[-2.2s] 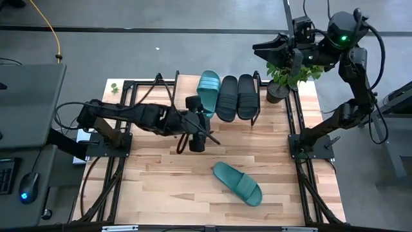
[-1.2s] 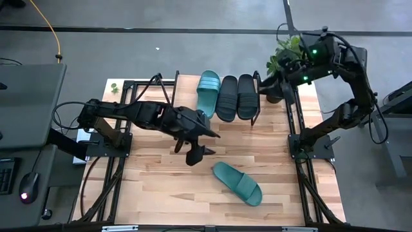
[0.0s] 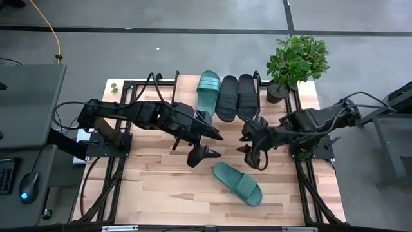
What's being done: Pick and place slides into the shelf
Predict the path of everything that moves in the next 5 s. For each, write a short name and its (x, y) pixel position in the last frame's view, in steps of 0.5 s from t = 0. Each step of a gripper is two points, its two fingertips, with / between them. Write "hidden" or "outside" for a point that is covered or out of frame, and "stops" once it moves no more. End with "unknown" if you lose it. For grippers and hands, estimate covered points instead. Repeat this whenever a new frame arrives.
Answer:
teal slide sandal: (238, 184) (238, 184) (238, 184) (238, 184) (238, 184) (237, 183) (234, 182) (230, 179) stops
robot's left gripper: (222, 140)/(221, 156) (221, 138)/(217, 153) (224, 120)/(224, 133) (225, 120)/(225, 132) (225, 119)/(227, 129) (225, 119)/(227, 129) (225, 119)/(227, 129) (225, 117)/(227, 127) stops
robot's right gripper: (237, 149)/(240, 141) (253, 158)/(256, 150) (264, 165)/(266, 156) (262, 184)/(263, 175) (257, 193)/(258, 184) (253, 190)/(254, 182) (248, 185)/(250, 177) (245, 179)/(246, 173) (248, 179)/(248, 179) (248, 183)/(250, 177) (245, 181)/(246, 172)

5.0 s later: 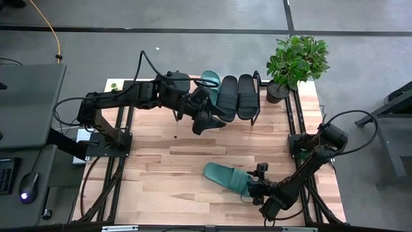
teal slide sandal: (230, 180) (230, 180) (228, 179) (231, 171) (234, 163) (231, 146) (231, 128) (230, 121) (228, 120) (227, 119) (226, 116)
robot's left gripper: (225, 115)/(226, 125) (225, 115)/(226, 125) (225, 115)/(226, 125) (225, 116)/(224, 129) (215, 106)/(210, 123) (197, 96)/(192, 115) (192, 98)/(186, 117) (194, 96)/(189, 115) (196, 95)/(191, 115) (194, 94)/(190, 113) (194, 88)/(191, 107)
robot's right gripper: (245, 181)/(246, 172) (243, 180)/(243, 172) (241, 175)/(241, 174) (245, 173)/(245, 173) (247, 157)/(247, 157) (243, 145)/(243, 145) (244, 124)/(244, 124) (246, 119)/(246, 119) (237, 127)/(237, 127) stops

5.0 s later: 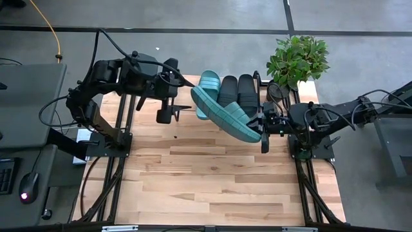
teal slide sandal: (226, 116) (225, 122) (224, 123) (223, 121) (222, 119) (220, 117) (215, 109) (205, 94) (199, 84) (196, 75) (196, 70)
robot's left gripper: (194, 88)/(191, 107) (194, 87)/(192, 106) (196, 99)/(190, 118) (197, 103)/(194, 115) (198, 107)/(197, 111) (196, 106)/(195, 111) (188, 103)/(187, 107) (179, 96)/(179, 101) (172, 85)/(173, 89) (173, 80)/(174, 84) (174, 79)/(175, 82)
robot's right gripper: (236, 126)/(236, 126) (236, 126)/(236, 126) (236, 123)/(236, 123) (235, 121)/(235, 121) (235, 120)/(235, 120) (235, 119)/(235, 115) (240, 109)/(242, 102) (252, 92)/(255, 85) (260, 86)/(264, 79) stops

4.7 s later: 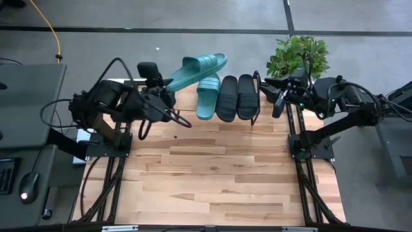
teal slide sandal: (194, 72) (196, 68) (198, 67) (199, 79) (189, 75) (187, 78) (184, 84) (181, 91) (181, 93) (182, 95) (183, 96)
robot's left gripper: (172, 80)/(173, 83) (174, 77)/(176, 81) (179, 76)/(181, 79) (183, 88)/(184, 91) (178, 86)/(179, 89) (176, 84)/(177, 87) (174, 91)/(176, 94) (170, 101)/(171, 104) (171, 103)/(173, 107) (179, 99)/(184, 110) (182, 88)/(189, 102)

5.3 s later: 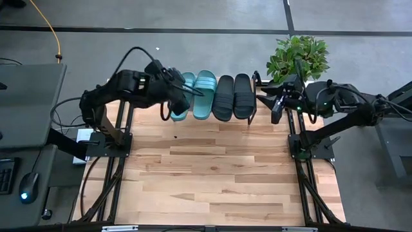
robot's left gripper: (176, 77)/(184, 89) (176, 81)/(182, 91) (179, 81)/(184, 90) (179, 83)/(184, 92) (180, 83)/(184, 93) (180, 84)/(185, 93) (180, 84)/(185, 93) (177, 81)/(181, 91) (159, 72)/(161, 83) (159, 78)/(159, 90) (152, 83)/(151, 95)
robot's right gripper: (256, 96)/(261, 89) (245, 100)/(250, 94) (224, 106)/(228, 100) (212, 108)/(216, 102) (208, 110)/(212, 104) (207, 113)/(211, 107) (208, 112)/(211, 106) (202, 96)/(205, 90) (205, 82)/(207, 75) (234, 79)/(236, 71) (256, 77)/(256, 69)

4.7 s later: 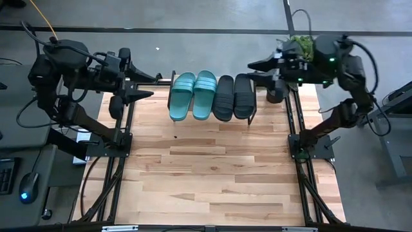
robot's left gripper: (156, 80)/(155, 92) (153, 85)/(152, 96) (151, 92)/(149, 103) (143, 90)/(142, 100) (154, 99)/(153, 108) (156, 106)/(154, 113) (159, 112)/(157, 119) (163, 119)/(162, 125) (165, 122)/(164, 127) stops
robot's right gripper: (245, 76)/(246, 68) (259, 79)/(260, 70) (275, 79)/(276, 70) (283, 85)/(283, 77) (287, 98)/(284, 91) (295, 104)/(291, 97) (291, 110)/(287, 104) (287, 111)/(283, 106) (286, 111)/(282, 106) (284, 108)/(280, 104) (270, 116)/(268, 112)

